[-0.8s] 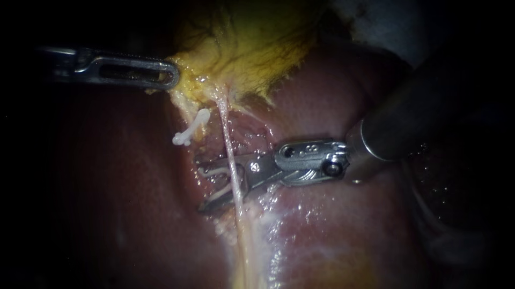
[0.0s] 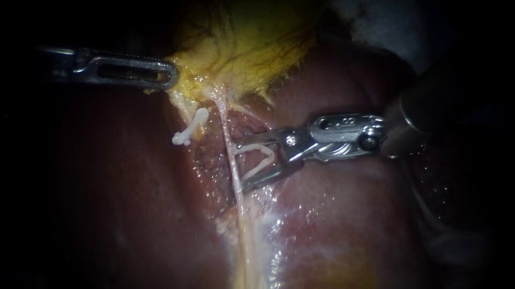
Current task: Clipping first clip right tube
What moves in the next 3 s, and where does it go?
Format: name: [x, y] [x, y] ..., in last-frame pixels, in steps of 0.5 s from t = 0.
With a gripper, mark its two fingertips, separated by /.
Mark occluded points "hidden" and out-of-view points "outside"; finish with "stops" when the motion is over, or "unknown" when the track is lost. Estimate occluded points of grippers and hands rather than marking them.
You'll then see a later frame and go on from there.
white surgical clip: [257, 161] [258, 171] [259, 180] [252, 193] [239, 212] [233, 219] [230, 217]
right gripper: [232, 148]/[237, 193] [233, 158]/[239, 200] [235, 168]/[242, 208] [227, 182]/[237, 221] [211, 203]/[227, 242] [205, 215]/[221, 246] [202, 220]/[210, 236]

